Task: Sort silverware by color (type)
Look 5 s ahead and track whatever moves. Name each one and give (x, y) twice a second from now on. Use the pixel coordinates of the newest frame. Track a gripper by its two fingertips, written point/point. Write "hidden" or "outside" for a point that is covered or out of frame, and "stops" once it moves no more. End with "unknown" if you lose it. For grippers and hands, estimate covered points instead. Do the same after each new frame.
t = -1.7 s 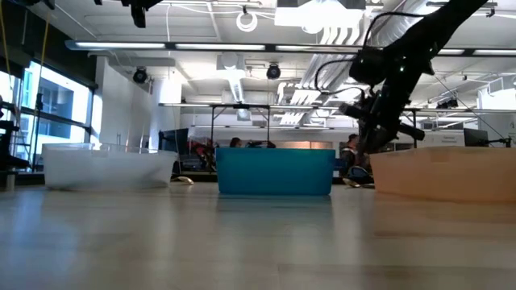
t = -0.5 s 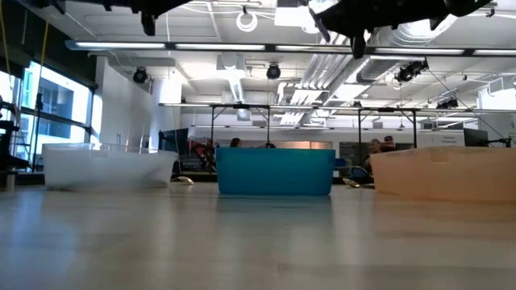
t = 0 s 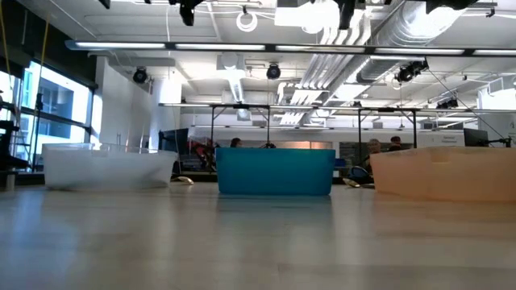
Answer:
dark metal utensil: hidden hidden (295, 3) (294, 3) (292, 4) (281, 7) (264, 11) (268, 11) (269, 11) (263, 35) (254, 70)
robot's left gripper: outside outside outside outside (236, 3)/outside outside outside (212, 8)/(212, 8) (212, 7)/(212, 7) outside outside
robot's right gripper: outside outside outside outside outside outside outside (263, 1)/(264, 4) (264, 0)/(264, 3) (263, 18)/(263, 21) (268, 107)/(268, 108)

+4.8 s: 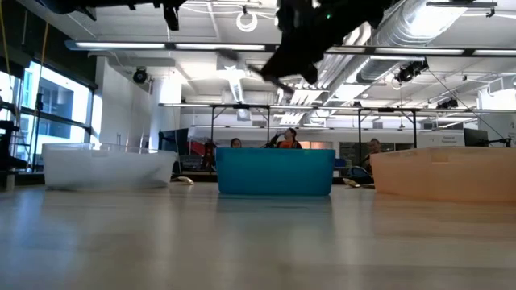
robot's right gripper: (263, 79)/(264, 81) (277, 137)/(277, 138) (288, 158)/(289, 158) (292, 177)/(292, 178) (291, 180)/(293, 181) (291, 180)/(293, 181) (289, 177)/(293, 181) (285, 169)/(294, 176) (290, 78)/(295, 90) (311, 28)/(314, 42) outside/(310, 16)

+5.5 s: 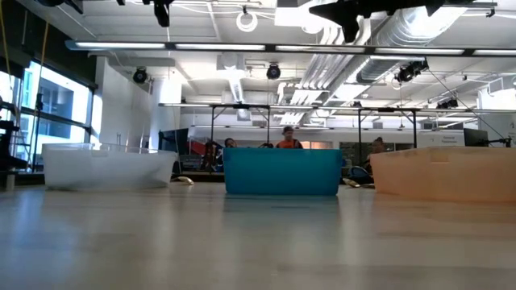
robot's left gripper: outside outside outside outside outside outside outside outside outside (202, 13)/outside (183, 54)/(191, 48)
robot's right gripper: outside/(309, 10) (310, 1)/(310, 2) outside outside outside (311, 2)/(311, 2) (312, 6)/(312, 6) stops

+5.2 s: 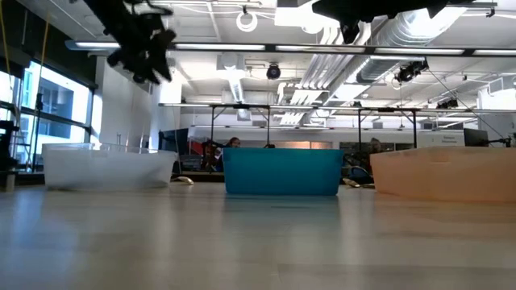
robot's left gripper: (159, 82)/(170, 80) (124, 143)/(135, 144) (117, 164)/(127, 167) (123, 167)/(132, 168) (123, 167)/(132, 168) (123, 173)/(131, 175) (121, 171)/(130, 173) (124, 174)/(132, 176) (124, 177)/(130, 178) (124, 177)/(126, 178) (133, 165)/(134, 165)
robot's right gripper: (312, 10)/(312, 10) (313, 14)/(313, 14) (316, 22)/(316, 22) (317, 26)/(317, 26) (320, 33)/(320, 33) (326, 45)/(326, 45) (330, 51)/(330, 51) stops

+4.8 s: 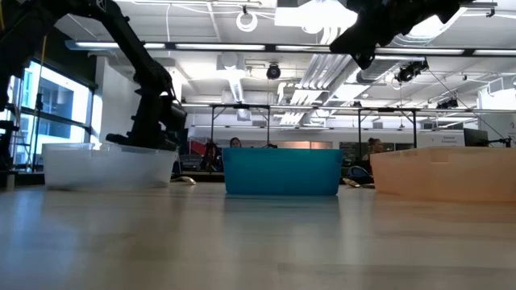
silver spoon: hidden hidden (163, 105) (212, 37) (218, 13) (219, 11) (224, 13) (247, 19) (269, 29) (274, 33) (275, 34)
robot's left gripper: (130, 172)/(131, 172) (134, 148)/(135, 148) (168, 101)/(169, 100) (213, 33)/(214, 31) outside outside outside outside (269, 9)/(269, 8) (274, 21)/(274, 20) (274, 24)/(275, 22)
robot's right gripper: (330, 51)/(330, 51) (330, 50)/(330, 50) (330, 50)/(330, 50) (318, 27)/(318, 27) outside outside outside outside outside/(273, 11) outside/(269, 18) (267, 8)/(268, 13)

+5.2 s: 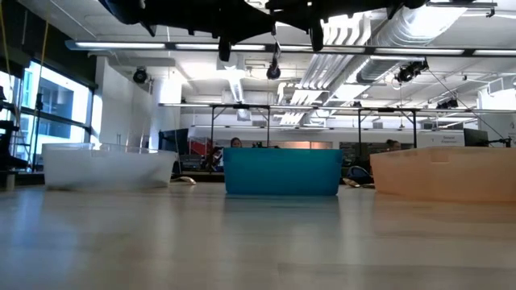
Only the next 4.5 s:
silver spoon: (275, 35) (275, 35) (275, 35) (275, 35) (286, 32) (303, 26) (300, 32) (290, 67) (280, 127) (276, 157)
robot's left gripper: (274, 25)/(275, 23) (274, 23)/(275, 21) (274, 26)/(274, 24) (272, 34)/(274, 27) (240, 33)/(242, 25) outside outside outside outside outside
robot's right gripper: (267, 9)/(268, 16) (266, 8)/(269, 21) (268, 16)/(269, 19) (268, 17)/(269, 21) (280, 21)/(280, 24) outside/(295, 1) outside/(294, 2) (274, 52)/(275, 55) (268, 124)/(269, 125) (269, 159)/(270, 160)

